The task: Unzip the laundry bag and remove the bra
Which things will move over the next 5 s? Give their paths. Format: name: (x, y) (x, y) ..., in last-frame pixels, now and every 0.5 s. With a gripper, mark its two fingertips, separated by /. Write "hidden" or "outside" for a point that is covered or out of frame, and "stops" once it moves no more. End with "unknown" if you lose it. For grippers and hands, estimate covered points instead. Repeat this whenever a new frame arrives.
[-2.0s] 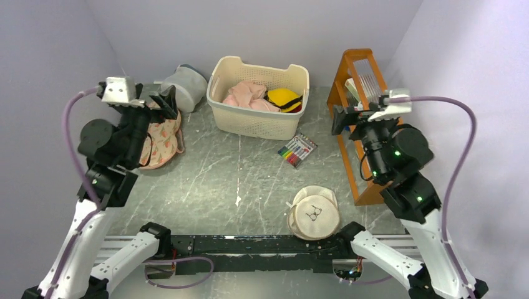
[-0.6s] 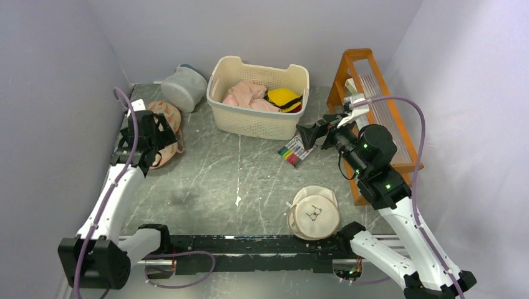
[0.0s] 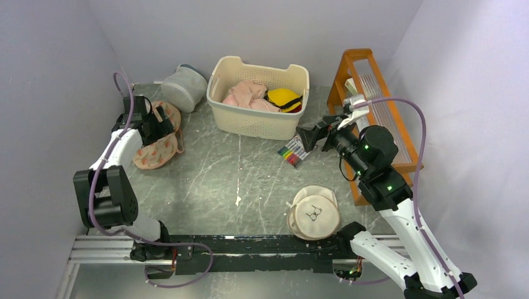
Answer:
peach patterned laundry bag: (158, 135) (160, 136) (183, 160) (198, 168) (198, 168) (198, 168) (198, 168) (198, 168) (202, 165) (217, 164) (234, 163)
robot's left gripper: (155, 141)/(174, 131) (169, 153)/(186, 143) (199, 169)/(210, 156) (215, 147)/(228, 140) (206, 158)/(221, 156) (185, 151)/(205, 153) (183, 152)/(203, 155) (183, 152)/(203, 155) (185, 153)/(205, 155) (204, 160)/(222, 163) (237, 168)/(251, 186)
robot's right gripper: (298, 126)/(323, 116) (293, 128)/(318, 117) (292, 129)/(316, 119) (280, 139)/(301, 129) (246, 190)/(260, 181) (226, 183)/(243, 182) (215, 177)/(230, 180) (221, 182)/(235, 186) (220, 182)/(222, 183) (250, 172)/(250, 172) (266, 163)/(283, 161)

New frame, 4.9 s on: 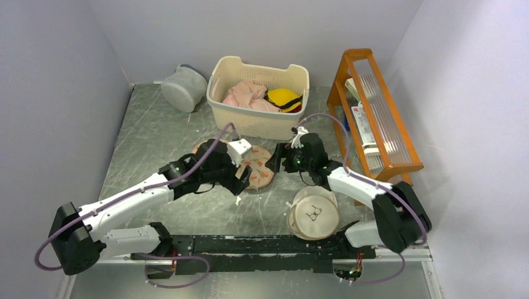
robot's left gripper: (234, 168)/(249, 184) (248, 178)/(252, 195) (250, 183)/(252, 192) (249, 179)/(249, 179) (249, 175)/(249, 175) (249, 174)/(249, 174) (249, 174)/(249, 174) (251, 173)/(251, 173) (251, 173)/(251, 173) (250, 175)/(250, 175) (249, 169)/(261, 184)
robot's right gripper: (266, 164)/(281, 163) (283, 162)/(302, 160) (285, 166)/(303, 164) (280, 170)/(292, 167) (256, 187)/(262, 182) (252, 178)/(255, 175) (253, 176)/(253, 175) (259, 175)/(260, 174) (264, 174)/(264, 174) (277, 167)/(277, 167) (270, 180)/(270, 180)

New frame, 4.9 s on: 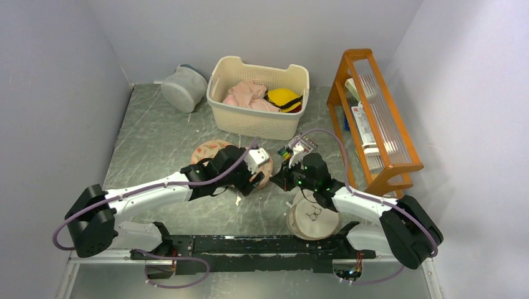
peach patterned laundry bag: (231, 164) (231, 164) (231, 166) (233, 165) (235, 165) (236, 167) (236, 167) (239, 167) (245, 168) (247, 171) (246, 173)
robot's left gripper: (248, 169)/(259, 185) (255, 183)/(266, 192) (257, 189)/(257, 189) (245, 196)/(245, 196) (226, 194)/(243, 200) (239, 188)/(257, 198) (243, 192)/(251, 197) (243, 197)/(243, 197) (236, 197)/(242, 199) (242, 191)/(257, 201) (246, 188)/(257, 195)
robot's right gripper: (271, 178)/(271, 178) (266, 184)/(267, 184) (266, 186)/(266, 185) (269, 180)/(269, 180) (260, 195)/(260, 195) (259, 195)/(260, 194) (258, 196)/(258, 195) (265, 186)/(265, 186) (267, 187)/(267, 187) (262, 190)/(262, 190) (260, 192)/(260, 191)

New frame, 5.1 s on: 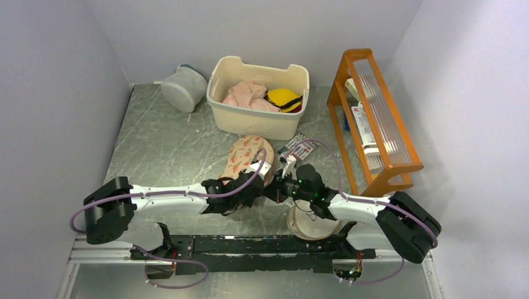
peach patterned laundry bag: (246, 173) (244, 175) (242, 177) (239, 182) (235, 183) (231, 184) (229, 187) (227, 188) (223, 189) stops
robot's left gripper: (249, 189)/(255, 193) (243, 191)/(243, 191) (227, 191)/(230, 192) (244, 185)/(257, 196) (252, 181)/(261, 189) (252, 185)/(252, 185) (238, 188)/(239, 189) (242, 180)/(256, 191) (256, 181)/(269, 191) (253, 184)/(253, 184) (237, 181)/(237, 181)
robot's right gripper: (260, 192)/(260, 191) (269, 183)/(269, 183) (275, 178)/(275, 177) (266, 183)/(267, 183) (264, 185)/(264, 184) (265, 183)/(266, 183) (275, 178)/(276, 178) (271, 183)/(271, 183) (270, 182)/(270, 181) (268, 182)/(269, 182) (264, 177)/(264, 176)

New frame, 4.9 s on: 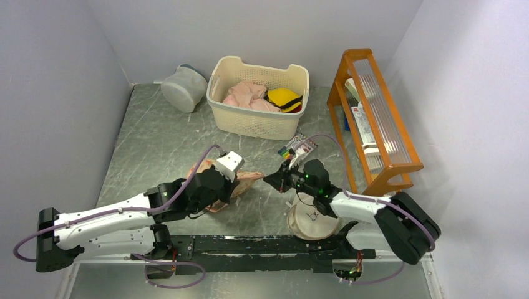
peach patterned laundry bag: (222, 185) (223, 187) (233, 191) (233, 191) (233, 191) (233, 190) (233, 189) (235, 181) (237, 173) (237, 173) (239, 177)
robot's left gripper: (238, 181)/(238, 181) (240, 185)/(248, 191) (235, 168)/(254, 181) (195, 113)/(221, 120) (161, 120)/(189, 121) (159, 119)/(188, 120) (159, 119)/(188, 120) (160, 118)/(189, 120) (167, 119)/(195, 122) (172, 120)/(199, 124) (175, 121)/(202, 125)
robot's right gripper: (265, 178)/(265, 177) (262, 174)/(263, 173) (270, 176)/(281, 173) (251, 191)/(266, 178) (229, 211)/(241, 191) (228, 205)/(236, 191) (229, 197)/(240, 182) (259, 157)/(277, 149) (269, 157)/(290, 149) (259, 167)/(273, 161) (260, 183)/(267, 180)

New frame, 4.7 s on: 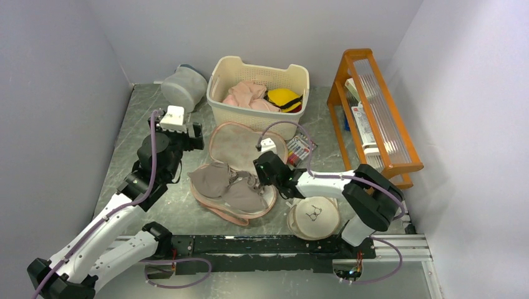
peach patterned laundry bag: (237, 173) (240, 181) stops
taupe bra: (228, 188) (224, 193) (223, 195) (223, 195) (223, 195) (224, 196) (230, 181) (242, 142) (257, 91) (255, 78) (250, 93)
robot's left gripper: (174, 120)/(201, 124) (176, 121)/(203, 125) (162, 120)/(191, 121) (154, 120)/(183, 119) (155, 120)/(184, 119) (156, 120)/(185, 120) (156, 120)/(185, 120) (157, 120)/(186, 120) (159, 120)/(188, 121) stops
robot's right gripper: (260, 174)/(268, 170) (257, 189)/(266, 184) (225, 203)/(241, 189) (211, 216)/(222, 203) (217, 211)/(222, 205) (220, 200)/(220, 199) (231, 179)/(232, 178) (264, 148)/(265, 147) (269, 84)/(270, 83) (260, 58)/(261, 58) (246, 81)/(255, 78)

